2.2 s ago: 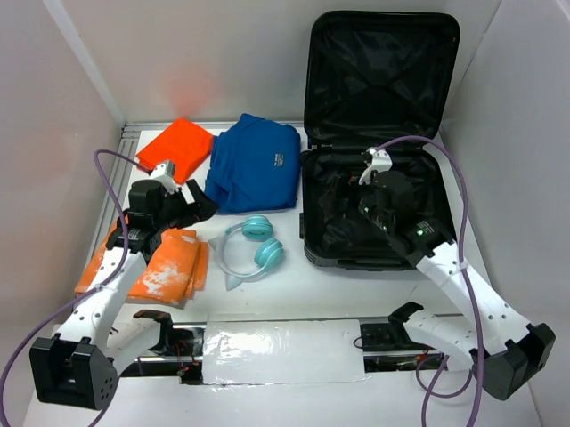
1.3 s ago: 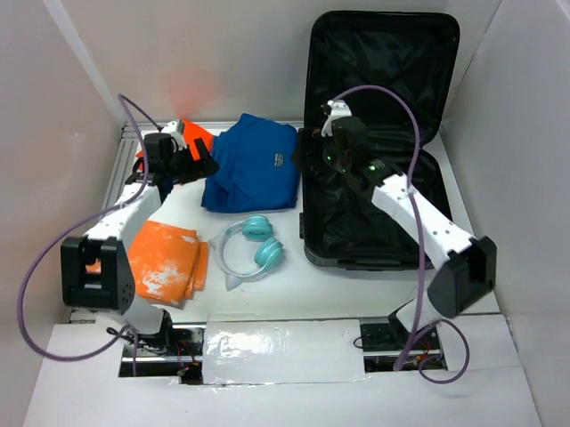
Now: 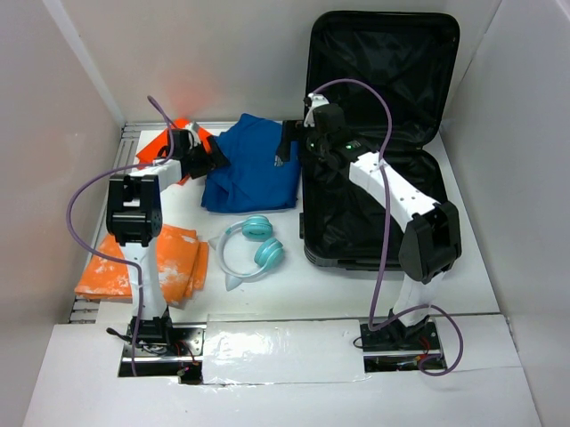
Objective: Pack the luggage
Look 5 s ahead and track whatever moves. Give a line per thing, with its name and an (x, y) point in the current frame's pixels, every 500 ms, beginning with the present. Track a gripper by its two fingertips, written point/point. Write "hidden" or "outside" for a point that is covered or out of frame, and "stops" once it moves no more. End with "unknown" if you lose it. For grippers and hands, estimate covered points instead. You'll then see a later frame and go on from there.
folded blue garment: (253, 165) (244, 168) (235, 171) (231, 173) (230, 173) (230, 172) (235, 153) (292, 144) (358, 170) (388, 194) (389, 200)
folded red cloth: (175, 149) (169, 151) (163, 152) stops
robot's left gripper: (211, 172)/(229, 163) (225, 169)/(226, 169) (211, 169)/(212, 168) (202, 171)/(204, 170) (203, 174)/(205, 173) (205, 172)/(207, 172) (207, 156)/(208, 155) (251, 133)/(253, 133) (335, 171)/(337, 171) (357, 190)/(359, 190) (358, 200)/(360, 200)
robot's right gripper: (278, 152)/(304, 150) (278, 148)/(304, 147) (265, 156)/(290, 157) (257, 165)/(281, 168) (257, 174)/(279, 178) (262, 173)/(263, 173) (264, 151)/(268, 152) (324, 121)/(329, 122) (415, 173)/(420, 175) (432, 184)/(437, 186) (429, 201)/(434, 203)

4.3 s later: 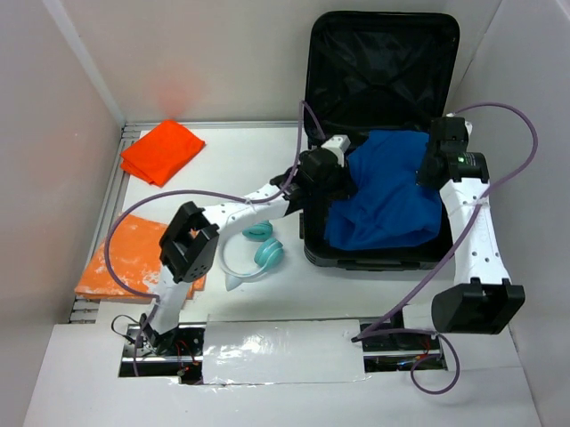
folded blue garment: (387, 192) (388, 197) (390, 201) (393, 199) (395, 197) (395, 199) (394, 202) (390, 203) stops
robot's left gripper: (353, 189)/(355, 189) (358, 196)/(361, 197) (354, 199)/(357, 199) (356, 198)/(358, 198) (361, 197)/(363, 196) (361, 199)/(363, 199) (352, 203)/(368, 203) (346, 161)/(374, 165) (225, 111)/(252, 105) (141, 143)/(167, 132) (138, 157)/(161, 145)
robot's right gripper: (428, 181)/(433, 183) (431, 201)/(435, 203) (425, 194)/(430, 195) (425, 191)/(430, 192) (425, 190)/(430, 190) (428, 189)/(433, 189) (425, 179)/(455, 183) (424, 130)/(454, 134) (366, 149)/(385, 149) (365, 166)/(370, 166) (348, 168)/(368, 168)

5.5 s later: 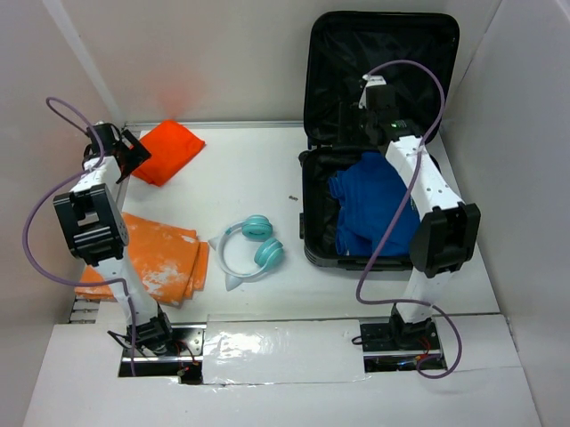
folded red cloth: (162, 152) (162, 152) (165, 151) (175, 151) (203, 158) (227, 186) (224, 184) (225, 185) (228, 184) (232, 183) (259, 157)
robot's left gripper: (130, 173)/(149, 156) (136, 184)/(150, 166) (138, 174)/(149, 158) (153, 166)/(158, 162) (193, 178)/(194, 177) (194, 184)/(196, 184) (193, 182)/(195, 182) (195, 190)/(197, 190) (199, 188)/(201, 188) (205, 186)/(206, 186) (226, 156)/(227, 156)
robot's right gripper: (340, 134)/(368, 133) (327, 136)/(355, 134) (325, 125)/(353, 123) (280, 121)/(307, 116) (258, 141)/(282, 135) (253, 151)/(276, 145) (250, 184)/(271, 182) (252, 184)/(267, 184) (254, 182)/(261, 181) (260, 179)/(260, 179) (286, 137)/(286, 137)

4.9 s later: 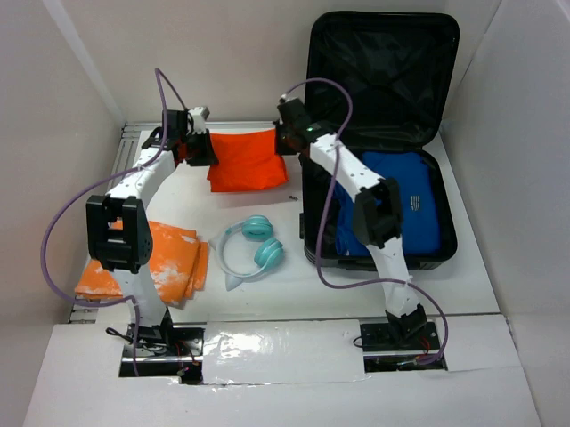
folded red cloth: (247, 161) (311, 141) (381, 182) (385, 191) (387, 198) (388, 205) stops
orange and white tie-dye garment: (145, 261) (145, 261) (145, 261) (145, 261) (145, 261) (145, 261) (145, 261) (145, 261) (155, 249) (179, 224) (199, 199)
teal cat-ear headphones: (248, 249) (248, 249) (248, 249) (248, 249) (248, 249) (248, 249) (248, 249) (248, 249) (252, 247) (261, 243) (266, 239)
robot's left gripper: (217, 162)/(218, 162) (273, 148)/(275, 148) (346, 179)/(347, 179) (353, 198)/(354, 198) (342, 196)/(363, 200) (280, 140)/(307, 137) (131, 227)/(155, 202) (123, 261)/(141, 231) (120, 256)/(140, 227) (119, 253)/(139, 224) (130, 236)/(149, 212)
robot's right gripper: (278, 151)/(278, 151) (354, 129)/(354, 129) (427, 181)/(427, 181) (427, 203)/(427, 203) (418, 192)/(430, 196) (394, 139)/(427, 148) (252, 182)/(276, 170) (186, 223)/(202, 206) (178, 257)/(190, 239) (189, 242)/(189, 241) (237, 202)/(239, 202)

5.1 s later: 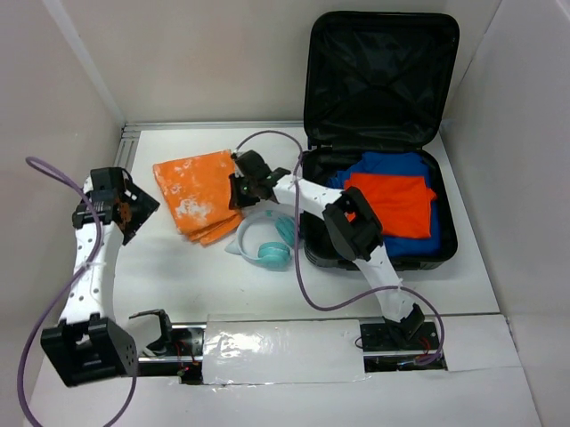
orange and white tie-dye garment: (200, 195) (197, 203) (198, 203) (199, 203) (205, 188) (216, 160) (273, 148) (355, 181) (394, 196) (397, 199) (395, 201)
robot's left gripper: (134, 232)/(154, 209) (146, 216)/(165, 198) (158, 214)/(175, 200) (170, 209)/(179, 202) (176, 201)/(180, 197) (181, 173)/(185, 171) (237, 143)/(241, 142) (332, 185)/(336, 185) (370, 184)/(374, 183) (367, 190)/(371, 190) (348, 193)/(369, 191)
robot's right gripper: (231, 208)/(232, 208) (237, 188)/(260, 187) (230, 175)/(251, 175) (219, 193)/(238, 192) (224, 191)/(225, 191) (226, 171)/(228, 171) (303, 129)/(304, 129) (398, 178)/(400, 179) (436, 185)/(437, 185) (429, 189)/(430, 190) (422, 171)/(444, 182)

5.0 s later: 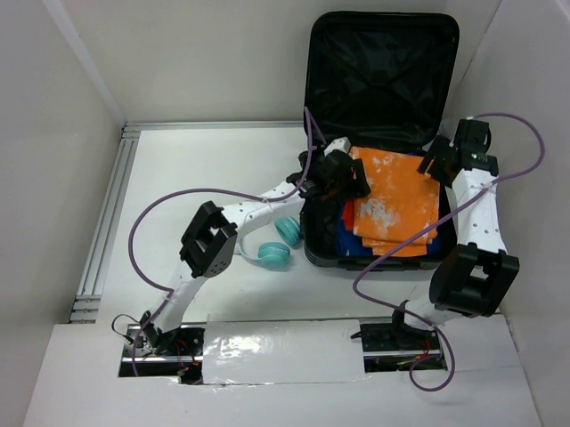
robot's left gripper: (348, 193)/(369, 190) (311, 133)/(339, 129) (234, 152)/(261, 146) (207, 157)/(234, 150) (194, 171)/(220, 170) (188, 199)/(214, 196) (189, 208)/(213, 201) (214, 211)/(236, 211) (230, 222)/(249, 223) (241, 222)/(252, 223) (243, 222)/(245, 223)
robot's right gripper: (422, 170)/(444, 182) (404, 132)/(432, 141) (372, 190)/(398, 199) (370, 134)/(400, 145) (357, 130)/(388, 138) (391, 150)/(417, 161) (380, 164)/(403, 171) (364, 146)/(393, 154) (344, 154)/(374, 156) (336, 157)/(365, 159) (300, 157)/(329, 155)

